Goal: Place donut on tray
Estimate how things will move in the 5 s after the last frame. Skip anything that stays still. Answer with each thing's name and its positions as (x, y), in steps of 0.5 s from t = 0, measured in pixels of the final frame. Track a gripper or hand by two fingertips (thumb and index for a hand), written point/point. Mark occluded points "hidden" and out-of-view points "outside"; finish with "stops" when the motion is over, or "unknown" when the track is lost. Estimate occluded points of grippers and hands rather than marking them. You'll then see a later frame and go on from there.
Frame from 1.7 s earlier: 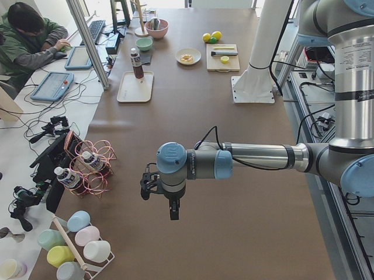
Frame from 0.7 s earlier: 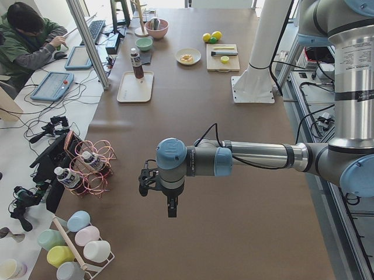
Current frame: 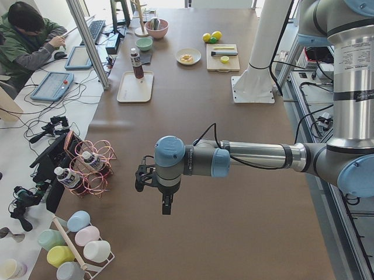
yellow glazed donut: (186, 58) (186, 58) (186, 58) (186, 58) (186, 58) (186, 58) (186, 58) (186, 58) (186, 58) (185, 60) (183, 66)
human hand on the right: (63, 37)/(65, 45) (64, 36)/(67, 43) (65, 35)/(68, 41) (65, 35)/(67, 39) (64, 34)/(67, 38) (63, 34)/(66, 38) stops
robot's left gripper: (167, 210)/(170, 188) (162, 208)/(166, 186) (156, 196)/(162, 175) (156, 186)/(164, 165) (156, 177)/(163, 158) (155, 176)/(163, 156) (154, 175)/(162, 155) (154, 174)/(162, 155) (154, 174)/(162, 154) (154, 173)/(162, 154) (152, 162)/(158, 143)
robot's right gripper: (189, 7)/(189, 2) (188, 6)/(188, 1) (186, 5)/(185, 0) (185, 14)/(184, 10) (184, 35)/(184, 31) (186, 48)/(187, 44) (186, 52)/(187, 49) (187, 51)/(188, 49) (188, 51)/(188, 50) (187, 50)/(188, 50) (183, 54)/(183, 54)

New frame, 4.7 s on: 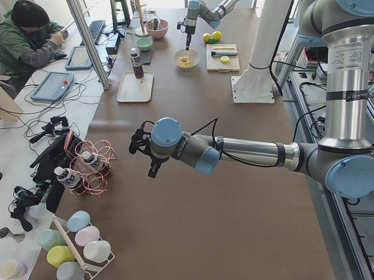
white round plate: (186, 58) (185, 65) (183, 72) (181, 78) (179, 82) (177, 85) (176, 86) (176, 86) (176, 87) (166, 86) (149, 83)
yellow glazed donut: (184, 61) (182, 68) (180, 75) (177, 82) (175, 86) (173, 90) (172, 91) (172, 91) (172, 92) (164, 90) (147, 87)
robot's left gripper: (153, 172)/(161, 152) (152, 154)/(157, 135) (156, 125)/(157, 108) (166, 111)/(167, 96) (175, 106)/(176, 94) (177, 101)/(177, 95) (177, 100)/(178, 95) (178, 98)/(178, 97) (177, 99)/(177, 98) (173, 100)/(173, 99) (159, 95)/(159, 94)
robot's right gripper: (187, 50)/(187, 50) (182, 57)/(182, 56) (183, 65)/(183, 65) (184, 70)/(185, 70) (183, 75)/(183, 75) (183, 76)/(183, 75) (184, 76)/(184, 76) (183, 75)/(184, 75) (180, 74)/(183, 72) (180, 66)/(186, 61) (171, 53)/(175, 47)

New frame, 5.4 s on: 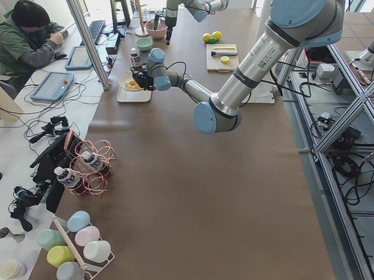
white round plate: (133, 81) (130, 82) (131, 86) (133, 89) stops
yellow glazed donut: (132, 84) (130, 85) (132, 88) (135, 92) stops
robot's left gripper: (145, 90)/(145, 90) (139, 91)/(139, 90) (142, 91)/(141, 90) (152, 100)/(147, 89) (155, 119)/(154, 106) (148, 160)/(153, 144) (155, 194)/(161, 175) (163, 212)/(170, 191) (160, 214)/(166, 192) stops
robot's right gripper: (167, 45)/(169, 39) (168, 37)/(168, 30) (170, 33)/(169, 26) (169, 27)/(168, 21) (169, 14)/(167, 8) (176, 4)/outside (180, 2)/outside stops

